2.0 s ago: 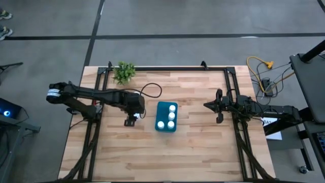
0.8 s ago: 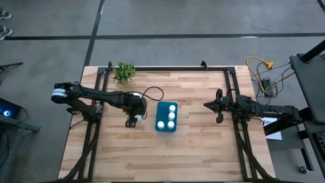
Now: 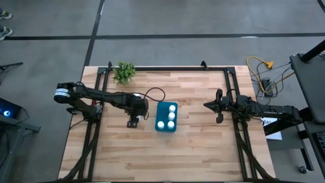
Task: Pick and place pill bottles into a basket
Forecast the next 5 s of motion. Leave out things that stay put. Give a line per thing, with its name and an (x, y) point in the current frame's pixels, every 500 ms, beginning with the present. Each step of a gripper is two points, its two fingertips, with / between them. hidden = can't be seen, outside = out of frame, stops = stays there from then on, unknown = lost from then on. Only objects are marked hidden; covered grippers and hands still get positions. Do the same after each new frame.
white pill bottle: (138, 116) (139, 116) (144, 113) (148, 111) (155, 111) hidden hidden hidden hidden hidden hidden
robot's left gripper: (140, 113)/(139, 120) (140, 114)/(140, 118) (145, 109)/(145, 114) (147, 108)/(146, 113) (158, 108)/(157, 113) (163, 110)/(163, 115) (165, 111)/(165, 116) (167, 111)/(167, 115) (164, 113)/(163, 117) stops

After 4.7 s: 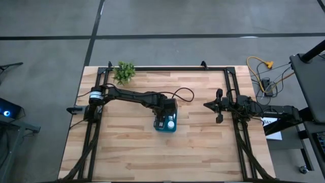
robot's left gripper: (164, 113)/(164, 119) (166, 112)/(165, 119) (169, 109)/(168, 116) (164, 104)/(163, 111) (154, 96)/(153, 103) (143, 90)/(144, 97) (140, 87)/(140, 94) (139, 87)/(139, 94) (137, 90)/(137, 96) stops

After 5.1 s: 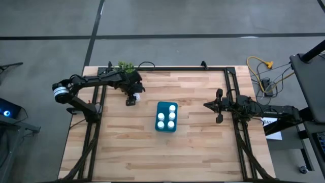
white pill bottle: (137, 97) (137, 97) (137, 97) (139, 95) (141, 93) (145, 93) (151, 97) (157, 102) (161, 105) (161, 107) (162, 109)
robot's left gripper: (136, 92)/(136, 98) (138, 91)/(138, 97) (138, 92)/(138, 98) (139, 93)/(139, 97) (140, 91)/(140, 95) (147, 88)/(147, 92) (152, 93)/(152, 98) (161, 98)/(161, 103) (166, 104)/(165, 108) (167, 105)/(166, 110) (165, 107)/(165, 111)

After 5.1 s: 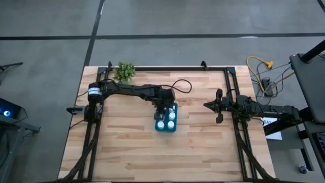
robot's left gripper: (165, 106)/(165, 111) (165, 105)/(164, 111) (167, 94)/(167, 102) (151, 82)/(152, 91) (128, 80)/(128, 88) (116, 81)/(117, 89) (118, 85)/(119, 91) (126, 93)/(128, 99) (128, 95)/(130, 100) stops

